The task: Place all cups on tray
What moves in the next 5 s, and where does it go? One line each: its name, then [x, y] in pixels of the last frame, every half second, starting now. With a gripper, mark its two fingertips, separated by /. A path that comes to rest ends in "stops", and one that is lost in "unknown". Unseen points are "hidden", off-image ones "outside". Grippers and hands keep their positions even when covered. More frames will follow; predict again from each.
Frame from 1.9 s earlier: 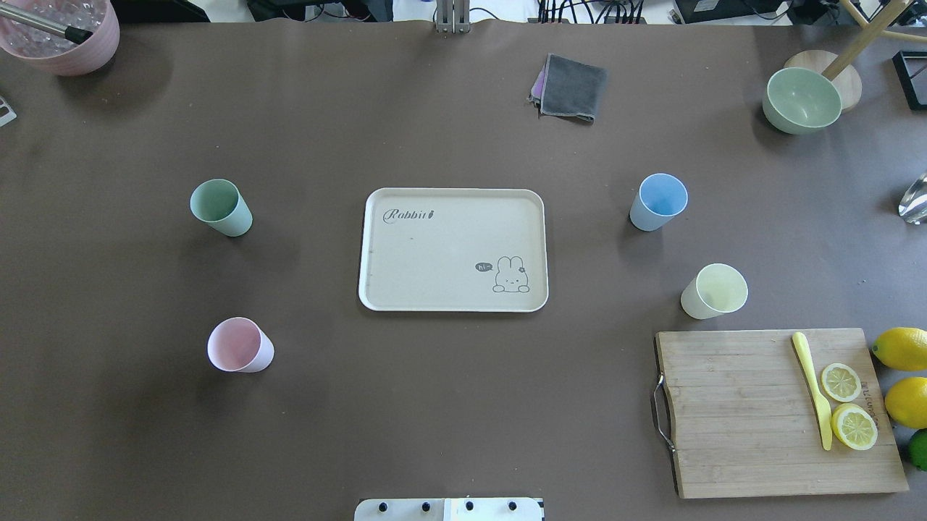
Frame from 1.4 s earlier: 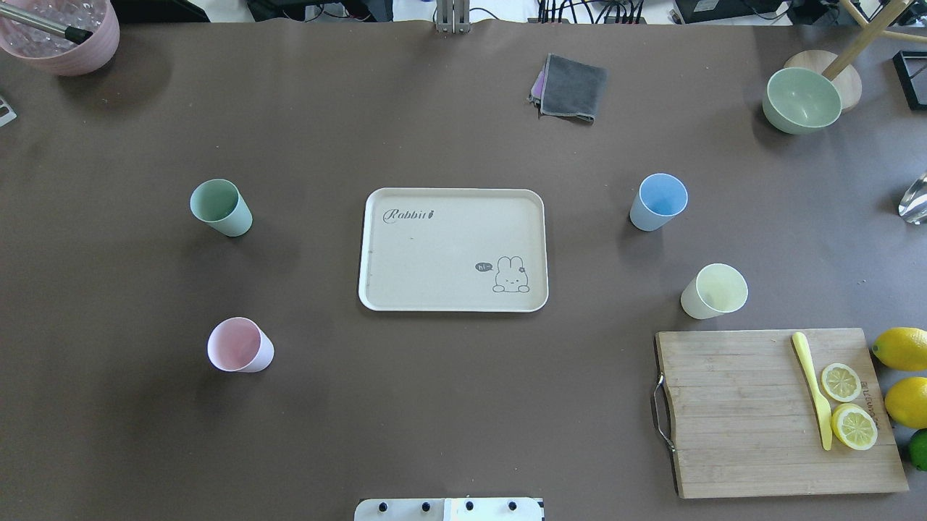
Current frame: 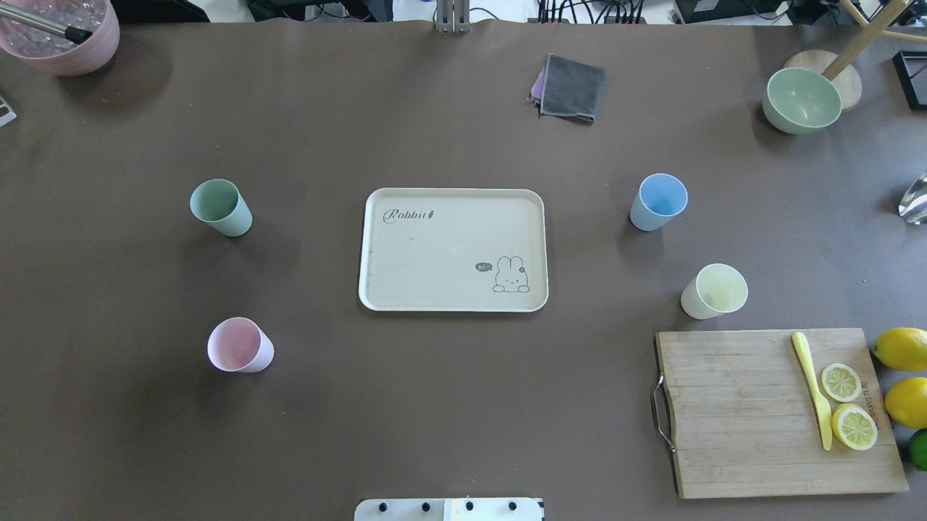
pale yellow cup: [714, 291] [714, 291] [714, 291] [714, 291] [714, 291] [714, 291] [714, 291] [714, 291] [706, 287] [678, 268] [595, 242]
robot's left gripper: outside outside outside outside/[32, 162] [21, 179]/[71, 177] [23, 173]/[74, 171] [22, 172]/[74, 169] [24, 170]/[75, 167] [27, 168]/[78, 165] [28, 167]/[79, 164] [64, 185]/[116, 178]
robot's right gripper: outside outside outside outside [856, 189]/[912, 192] [742, 234]/[798, 237] [707, 275]/[762, 275] [709, 282]/[759, 281] [716, 282]/[724, 282] [694, 266]/[696, 266] [617, 235]/[620, 235]

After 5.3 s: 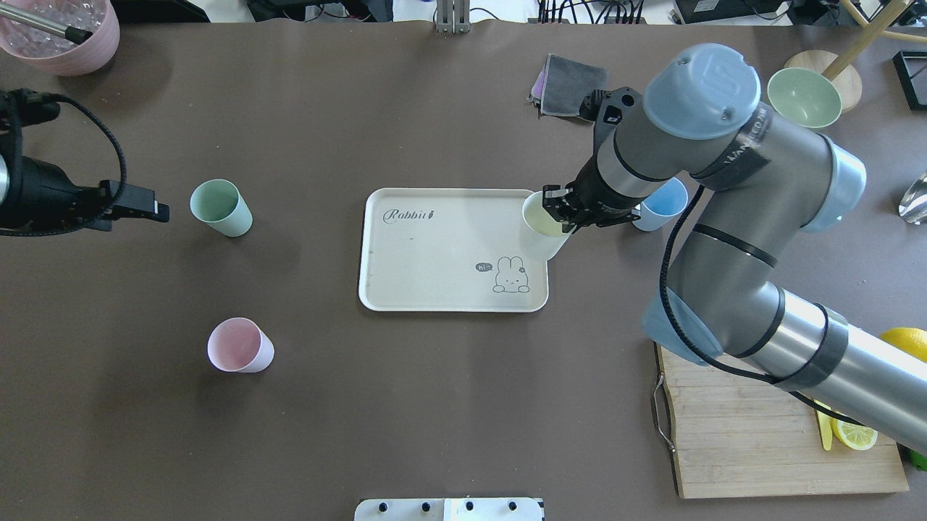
pale yellow cup: [546, 226] [506, 225] [504, 240] [511, 257] stops
pink cup: [240, 346] [240, 346] [240, 346] [240, 346] [240, 346] [240, 346] [244, 345] [257, 342] [309, 308] [364, 272] [394, 253]
robot's left gripper: [107, 219]/[160, 211] [126, 267]/[188, 260] [149, 293]/[211, 289] [153, 298]/[215, 294] [163, 313]/[224, 311] [185, 326]/[242, 326] [207, 345]/[245, 345] [239, 345]/[240, 345] [312, 272]/[313, 271] [357, 252]/[359, 252] [382, 263]/[384, 263]
robot's right gripper: [570, 227]/[572, 228] [526, 224]/[529, 224] [525, 239]/[527, 240] [532, 254]/[535, 254] [515, 237]/[547, 240] [518, 197]/[575, 206] [558, 166]/[617, 174] [619, 146]/[678, 150] [688, 141]/[747, 138] [696, 151]/[750, 147] [683, 164]/[735, 160]

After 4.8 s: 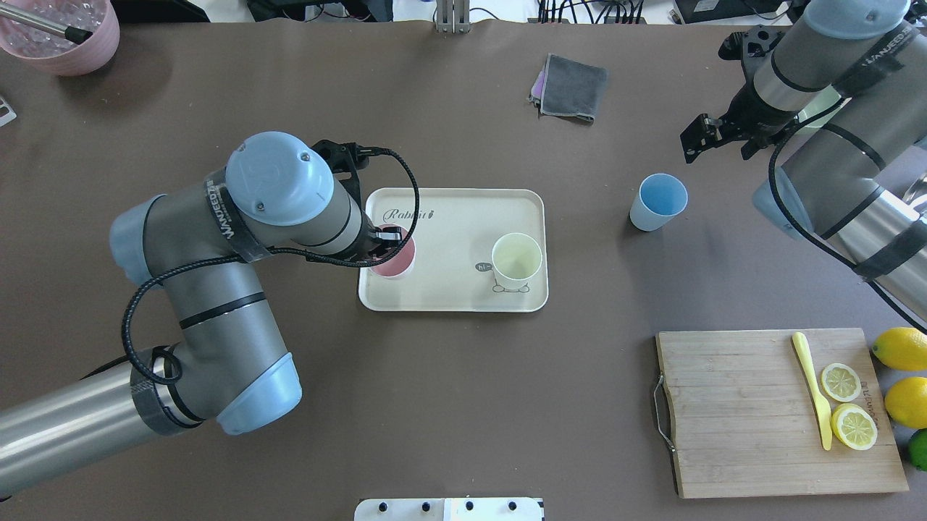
blue cup: [658, 201] [658, 201] [658, 201] [649, 196] [620, 179] [591, 161] [543, 172] [502, 209] stops
robot's left gripper: [369, 258]/[371, 258] [391, 263]/[392, 263] [389, 257]/[391, 256] [370, 251]/[416, 246] [357, 223]/[415, 217] [277, 157]/[337, 164] [183, 130]/[238, 146] [172, 135]/[224, 151] [173, 162]/[225, 174] [175, 189]/[225, 200] [197, 204]/[217, 209]
robot's right gripper: [688, 158]/[741, 155] [676, 172]/[728, 169] [660, 193]/[711, 191] [658, 213]/[703, 209] [662, 205]/[665, 204] [627, 172]/[629, 172] [553, 167]/[555, 167] [522, 210]/[523, 210] [506, 216]/[524, 216] [492, 175]/[543, 180] [502, 140]/[557, 149]

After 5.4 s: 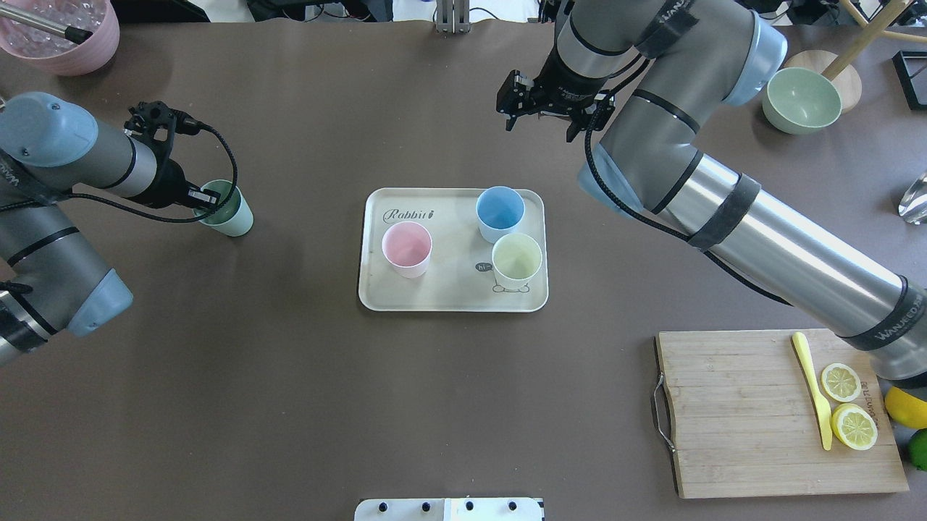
green cup: [223, 208] [291, 190] [387, 194] [408, 200] stops
robot's left gripper: [215, 202]/[217, 202] [270, 184]/[272, 184] [376, 199]/[378, 199] [387, 205]/[390, 205] [374, 191]/[392, 190] [267, 125]/[323, 127] [109, 109]/[167, 115] [1, 129]/[62, 136] outside outside outside
robot's right gripper: [522, 112]/[577, 123] [585, 108]/[641, 117] [660, 123]/[714, 125] [689, 133]/[743, 133] [704, 134]/[758, 135] [759, 145]/[813, 143] [870, 173]/[924, 166] outside outside outside outside

